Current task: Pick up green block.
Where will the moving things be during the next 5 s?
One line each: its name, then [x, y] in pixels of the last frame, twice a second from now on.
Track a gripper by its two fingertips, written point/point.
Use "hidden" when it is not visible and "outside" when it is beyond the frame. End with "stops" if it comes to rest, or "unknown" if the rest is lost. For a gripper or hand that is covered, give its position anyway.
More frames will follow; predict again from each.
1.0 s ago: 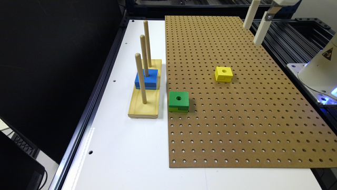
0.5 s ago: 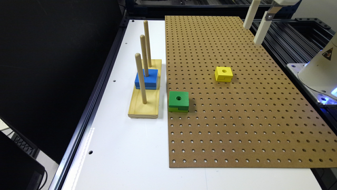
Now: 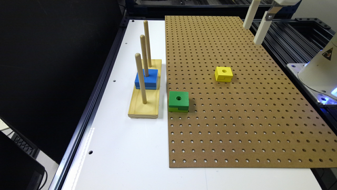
robot gripper: [257, 44]/[246, 28] [256, 43]/[244, 27] [245, 45]/[234, 29] [236, 48]/[226, 31] [234, 53]/[224, 35] [225, 58]/[216, 39] [217, 63]/[209, 42] [207, 68]/[200, 47] [201, 75]/[195, 54] [198, 83]/[192, 61] [195, 90]/[190, 69]

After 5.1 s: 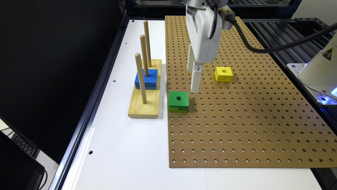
green block: [179, 101] [179, 101] [179, 101] [179, 101] [179, 101] [179, 101] [179, 101] [179, 101] [179, 101] [179, 100] [180, 87]
robot gripper: [194, 92]/[190, 70] [191, 94]/[187, 73] [188, 97]/[185, 76] [185, 103]/[182, 82] [183, 107]/[180, 86] [184, 111]/[180, 90] [183, 113]/[180, 92] [182, 112]/[179, 91] [181, 114]/[179, 93] [180, 113]/[178, 98] [182, 100]/[179, 85]

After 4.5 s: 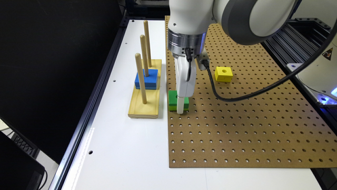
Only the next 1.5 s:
green block: [179, 100] [180, 87] [182, 75] [183, 64]
robot gripper: [180, 113]/[178, 98] [182, 100]/[179, 85] [184, 88]/[181, 72] [185, 78]/[182, 62]

